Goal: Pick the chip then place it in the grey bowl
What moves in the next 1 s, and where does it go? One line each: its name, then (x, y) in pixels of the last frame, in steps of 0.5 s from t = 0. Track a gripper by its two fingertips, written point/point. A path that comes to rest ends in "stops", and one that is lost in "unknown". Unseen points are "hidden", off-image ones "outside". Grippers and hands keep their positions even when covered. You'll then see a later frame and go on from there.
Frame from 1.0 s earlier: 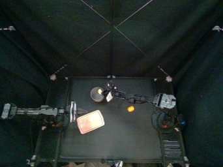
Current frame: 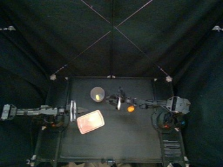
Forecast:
left gripper: (88, 110)/(88, 111) (88, 106)/(88, 107) (88, 105)/(88, 105)
right gripper: (106, 97)/(106, 100) (116, 106)/(115, 109) (115, 111)/(115, 112)

